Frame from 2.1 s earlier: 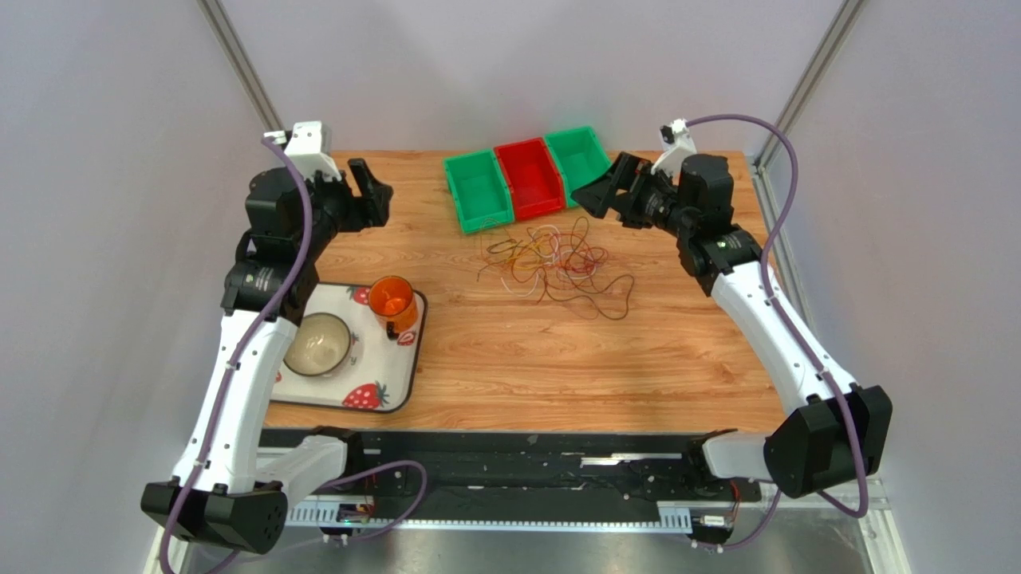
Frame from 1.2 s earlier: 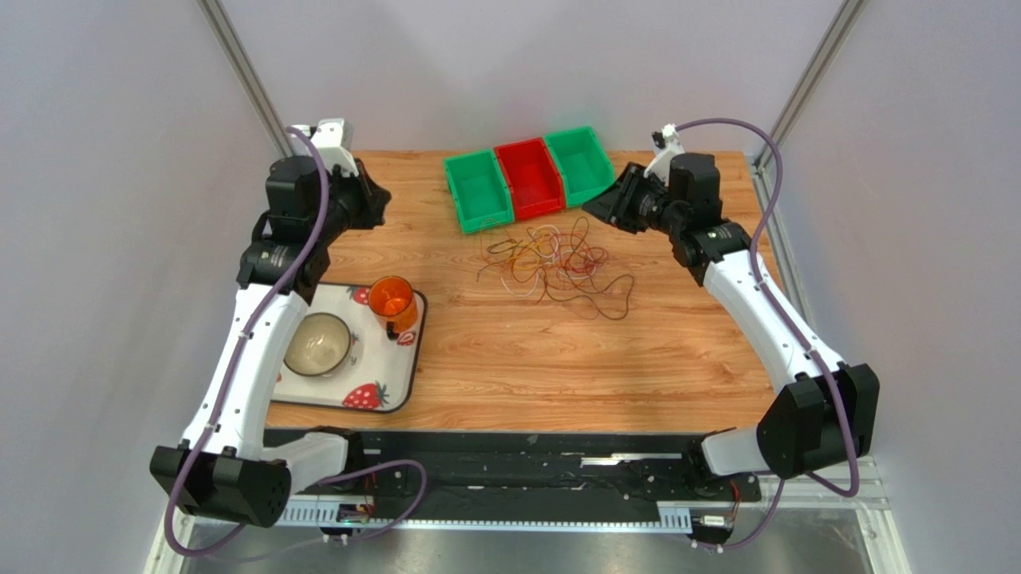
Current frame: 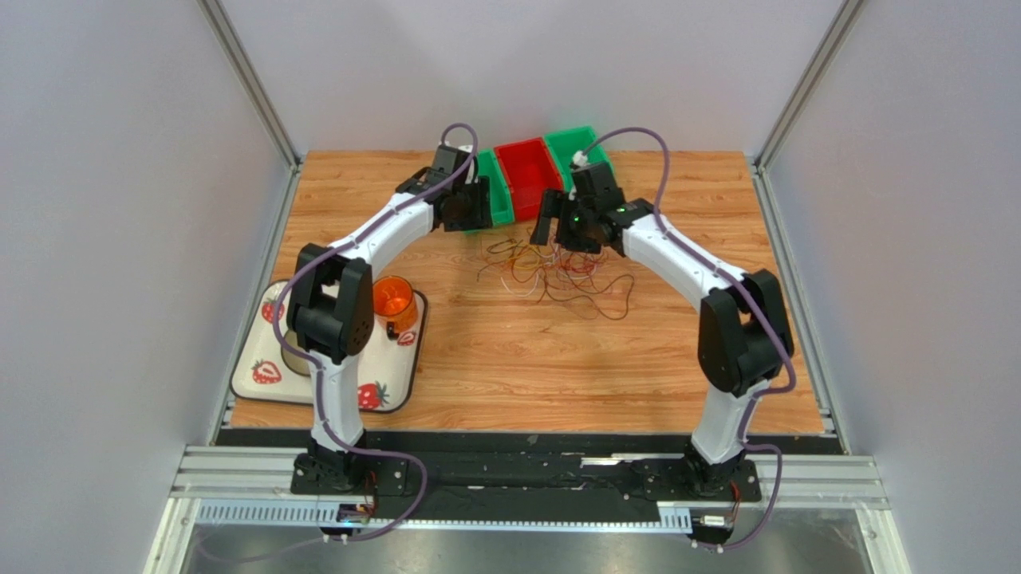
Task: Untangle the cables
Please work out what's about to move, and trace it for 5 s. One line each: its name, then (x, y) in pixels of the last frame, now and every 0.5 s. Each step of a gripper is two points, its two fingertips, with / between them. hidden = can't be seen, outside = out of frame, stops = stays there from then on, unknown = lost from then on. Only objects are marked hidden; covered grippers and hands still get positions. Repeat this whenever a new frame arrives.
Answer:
orange cable: (533, 258) (533, 258) (533, 258) (533, 259) (533, 262) (534, 261) (532, 260) (531, 260) (531, 260) (528, 256) (501, 191)
yellow cable: (534, 255) (534, 255) (534, 255) (534, 255) (534, 255) (531, 257) (526, 257) (525, 257) (528, 258) (546, 262) (566, 268)
white cable: (531, 268) (531, 268) (531, 268) (531, 268) (531, 268) (531, 268) (533, 265) (533, 265) (535, 265) (549, 268) (557, 275)
robot's left gripper: (470, 227)/(492, 225) (476, 233)/(492, 232) (488, 239)/(488, 239) (483, 242)/(483, 242) (485, 247)/(485, 247) (484, 250)/(484, 250) (480, 247)/(480, 247) (479, 242)/(479, 242) (478, 244)/(478, 244) (471, 237)/(471, 237) (450, 111)/(450, 111)
robot's right gripper: (532, 242)/(566, 247) (524, 244)/(551, 243) (530, 250)/(536, 249) (521, 250)/(545, 248) (515, 253)/(545, 248) (522, 247)/(523, 247) (570, 252)/(572, 252) (499, 234)/(530, 233) (524, 254)/(534, 252) (560, 255)/(560, 255) (592, 276)/(592, 276)

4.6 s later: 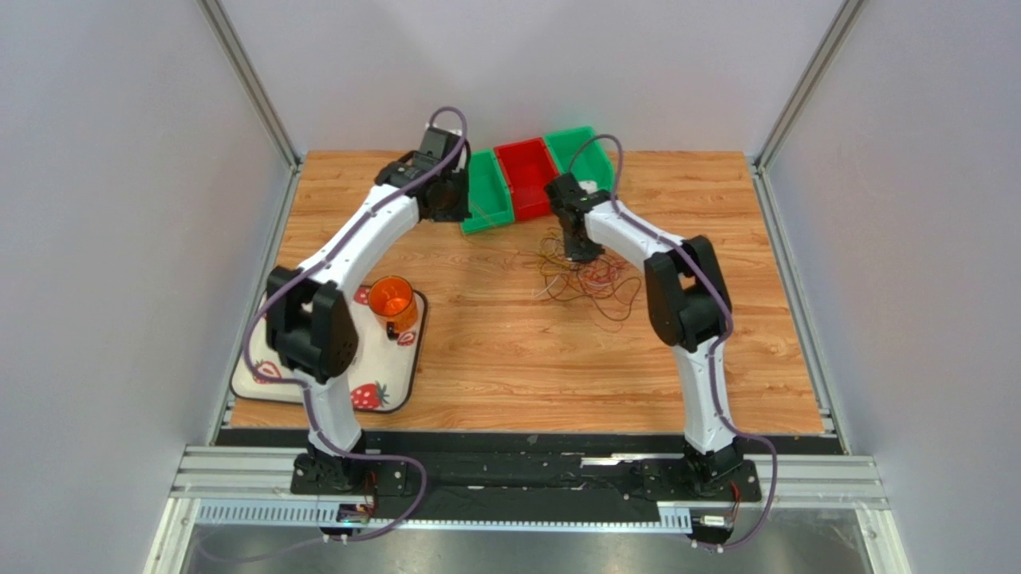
orange cable: (523, 250) (492, 167) (450, 121) (393, 144) (404, 146) (477, 113) (470, 111) (452, 117) (490, 119) (485, 135) (477, 140)
red cable: (597, 274) (587, 277) (576, 285) stops
white cable: (566, 269) (554, 278) (547, 299) (547, 312) stops
robot's left gripper: (461, 218)/(461, 218) (448, 91)/(448, 91) outside outside outside outside outside outside outside (428, 11)/(428, 11) (425, 5)/(425, 5)
robot's right gripper: (586, 261)/(586, 261) (588, 276)/(588, 276) (580, 275)/(580, 275) (577, 271)/(581, 272) (561, 231)/(593, 233) (571, 230)/(607, 235) (583, 222)/(617, 229) (580, 225)/(612, 233) (577, 227)/(608, 234) stops

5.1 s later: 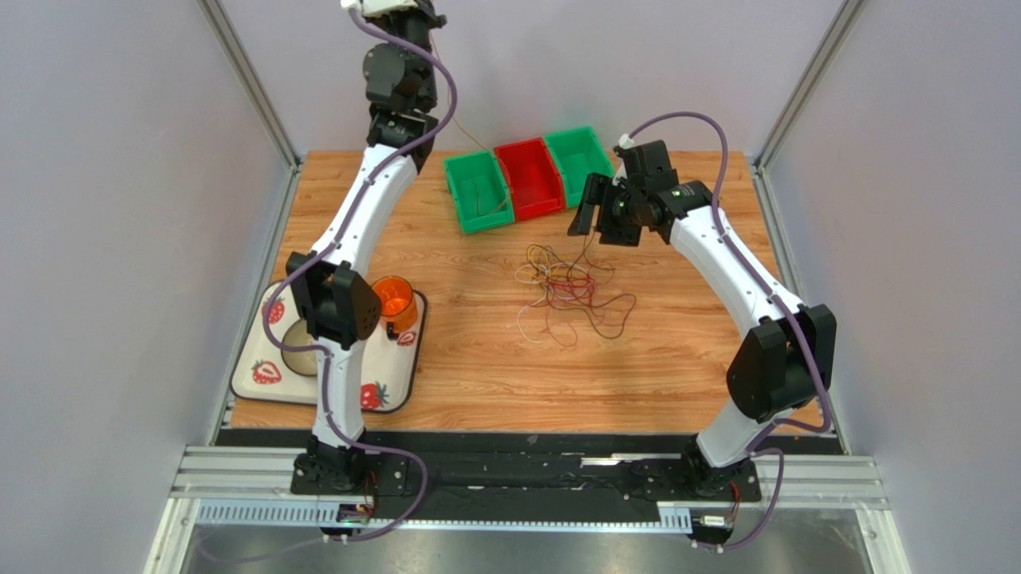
orange cable: (474, 142) (466, 145) (480, 151) (474, 157) (474, 162) (480, 170) (484, 181) (481, 186) stops
robot's left gripper: outside outside (439, 16)/(439, 16) (408, 14)/(408, 14) (403, 3)/(403, 3) (450, 42)/(450, 42) (468, 113)/(468, 113) (474, 114)/(474, 114) (469, 154)/(469, 154) (475, 142)/(475, 142) (468, 176)/(468, 176)

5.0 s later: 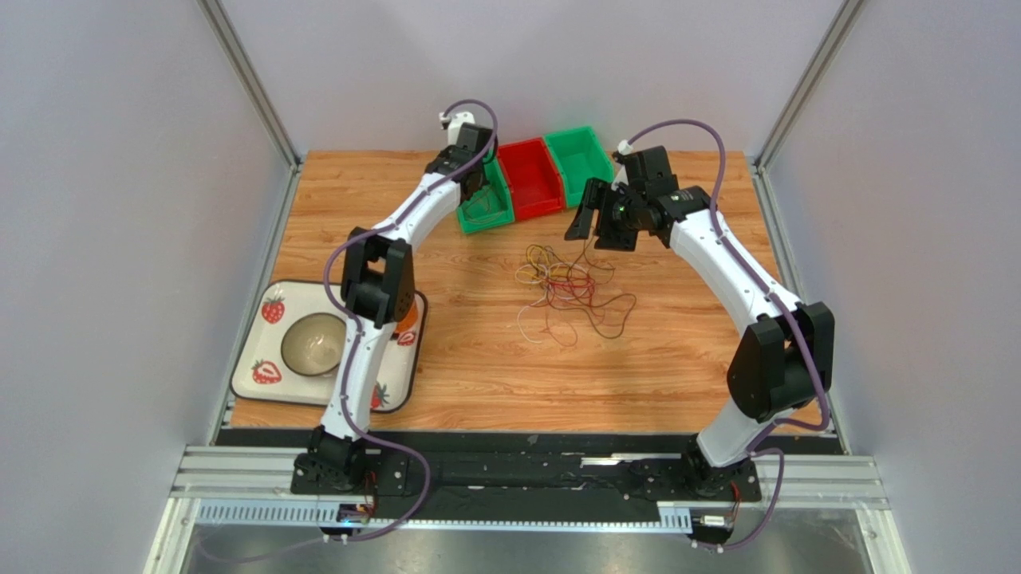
robot's left gripper: (469, 180)/(469, 180) (457, 164)/(495, 156) (445, 163)/(483, 157) (428, 178)/(466, 174) (478, 211)/(511, 214) (487, 248)/(514, 253) (444, 225)/(472, 226) (445, 224)/(472, 224) (447, 222)/(471, 223) (446, 186)/(469, 182) (455, 195)/(455, 195)
robot's right gripper: (568, 237)/(595, 244) (568, 237)/(595, 244) (568, 236)/(596, 244) (561, 238)/(589, 244) (545, 262)/(573, 263) (537, 271)/(562, 271) (509, 274)/(533, 267) (519, 274)/(529, 270) (525, 277)/(525, 277) (532, 276)/(537, 274) (533, 271)/(543, 268)

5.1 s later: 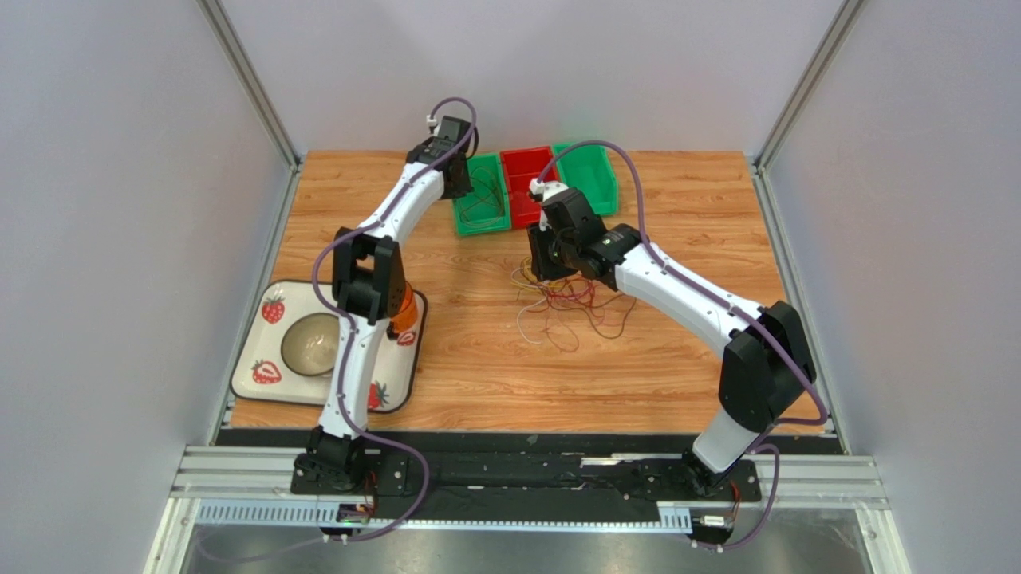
green plastic bin: (479, 196) (471, 218) (480, 214) stops
red plastic bin: (533, 188) (528, 213) stops
green plastic bin: (585, 180) (585, 205) (593, 210) stops
robot's left gripper: (456, 196)/(456, 196) (448, 219)/(448, 219) (445, 209)/(463, 209) (430, 211)/(458, 211) (483, 256)/(502, 266) (498, 262)/(515, 276) (504, 274)/(520, 290) (517, 280)/(518, 281) (509, 276)/(522, 288) (511, 275)/(522, 288) (525, 286)/(525, 286)
robot's right gripper: (534, 271)/(543, 268) (536, 272)/(545, 269) (536, 271)/(545, 269) (545, 263)/(558, 261) stops

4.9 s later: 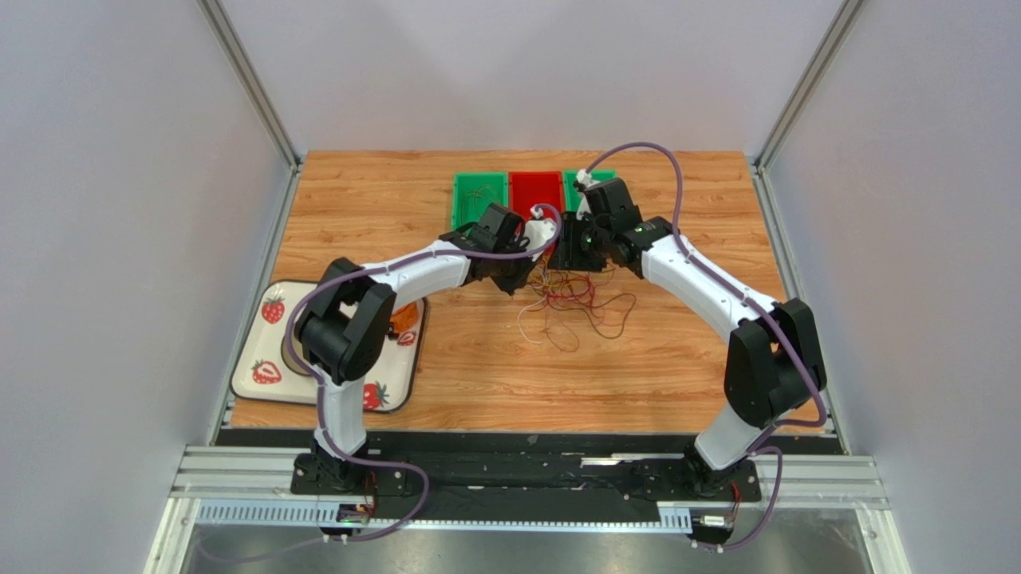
yellow cable: (549, 277) (549, 275) (549, 276) (549, 277) (549, 277) (549, 278) (548, 278) (544, 269) (563, 233) (570, 239) (558, 238)
robot's left gripper: (525, 286)/(525, 286) (491, 266)/(510, 276) (416, 239)/(447, 244) (396, 255)/(427, 260) (396, 257)/(426, 261) (396, 257)/(426, 261) (396, 257)/(426, 261) (409, 256)/(444, 261) (482, 276)/(519, 287) (523, 299)/(543, 310) (522, 293)/(522, 293)
robot's right gripper: (550, 266)/(564, 266) (537, 275)/(554, 275) (496, 272)/(513, 270) (509, 288)/(525, 285) (499, 283)/(515, 279) (503, 291)/(517, 287) (509, 295)/(509, 295) (496, 230)/(496, 230) (524, 204)/(524, 204) (547, 209)/(547, 209) (586, 151)/(586, 151)

